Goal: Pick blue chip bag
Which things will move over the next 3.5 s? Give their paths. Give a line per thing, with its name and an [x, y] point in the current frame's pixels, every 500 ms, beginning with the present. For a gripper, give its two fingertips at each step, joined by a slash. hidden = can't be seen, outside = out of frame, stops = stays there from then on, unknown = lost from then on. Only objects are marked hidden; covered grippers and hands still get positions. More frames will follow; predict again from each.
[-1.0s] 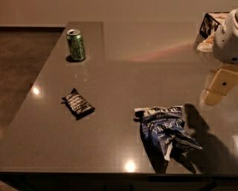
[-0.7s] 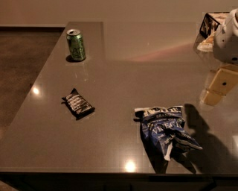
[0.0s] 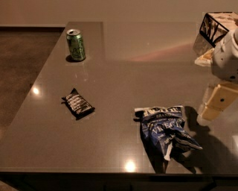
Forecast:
blue chip bag: [165, 129] [165, 129] [165, 131] [161, 130] [152, 124] [148, 119] [157, 115] [159, 100]
robot gripper: [195, 62]/[200, 122] [189, 74]/[196, 136] [177, 87]/[189, 153] [171, 97]/[183, 156] [171, 108]/[177, 137] [174, 108]/[174, 114] [177, 89]/[178, 93] [177, 71]/[179, 75]

